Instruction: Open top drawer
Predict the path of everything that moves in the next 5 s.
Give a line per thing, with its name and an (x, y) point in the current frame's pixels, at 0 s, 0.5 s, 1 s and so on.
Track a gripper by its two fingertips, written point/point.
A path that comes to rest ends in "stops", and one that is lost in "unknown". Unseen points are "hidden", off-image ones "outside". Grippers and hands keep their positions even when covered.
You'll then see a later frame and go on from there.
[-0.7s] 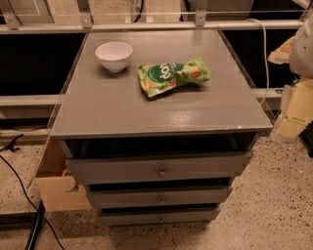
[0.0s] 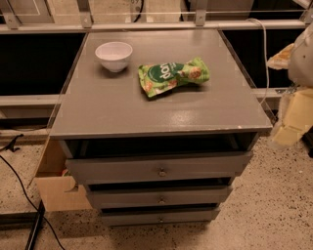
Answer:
robot gripper with yellow fingers: (267, 64)/(270, 145) (260, 85)/(261, 165) (253, 106)/(252, 186) (247, 124)/(243, 202) (241, 136)/(237, 211) (236, 149)/(230, 220) (230, 153)/(225, 222) (225, 152)/(222, 219) (217, 151)/(215, 216) (207, 149)/(208, 213) (200, 147)/(204, 208)

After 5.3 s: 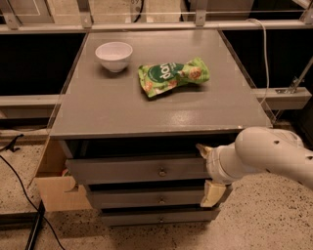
grey top drawer: (159, 161) (159, 161) (159, 161) (159, 161) (159, 161) (159, 161) (159, 163) (160, 165) (160, 167) (160, 171) (160, 175)
robot gripper with yellow fingers: (197, 145)/(202, 206) (193, 142)/(198, 201) (191, 142)/(196, 199) (191, 143)/(196, 201) (192, 144)/(196, 203) (192, 145)/(196, 204) (195, 148)/(200, 206) (201, 152)/(207, 208) (206, 155)/(215, 208) (209, 160)/(221, 214) (212, 168)/(226, 221)

